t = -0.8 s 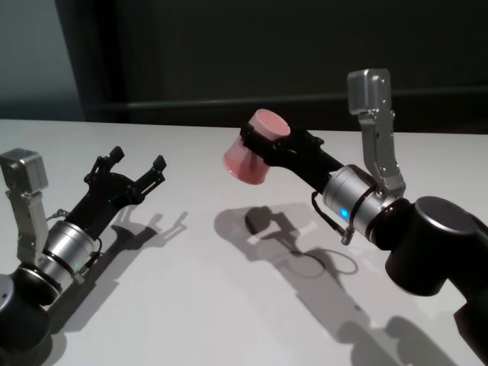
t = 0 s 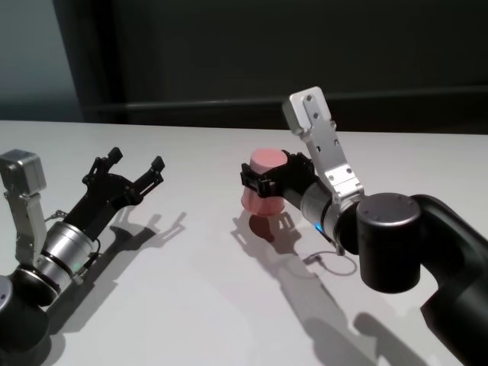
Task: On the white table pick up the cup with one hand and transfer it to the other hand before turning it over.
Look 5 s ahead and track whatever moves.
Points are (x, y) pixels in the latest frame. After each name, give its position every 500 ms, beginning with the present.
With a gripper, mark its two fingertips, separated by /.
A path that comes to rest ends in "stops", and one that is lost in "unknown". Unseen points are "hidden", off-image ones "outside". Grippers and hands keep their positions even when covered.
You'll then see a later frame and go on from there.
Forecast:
pink plastic cup: (265, 182) (260, 192) (255, 203) (252, 208) stops
robot's right gripper: (242, 167)/(276, 156) (237, 179)/(270, 167) (231, 187)/(265, 175) (226, 188)/(264, 175) (235, 161)/(278, 150) (271, 143)/(317, 132) (307, 147)/(354, 137) (326, 152)/(372, 144) (325, 161)/(370, 155) (327, 166)/(372, 160) (334, 167)/(380, 162)

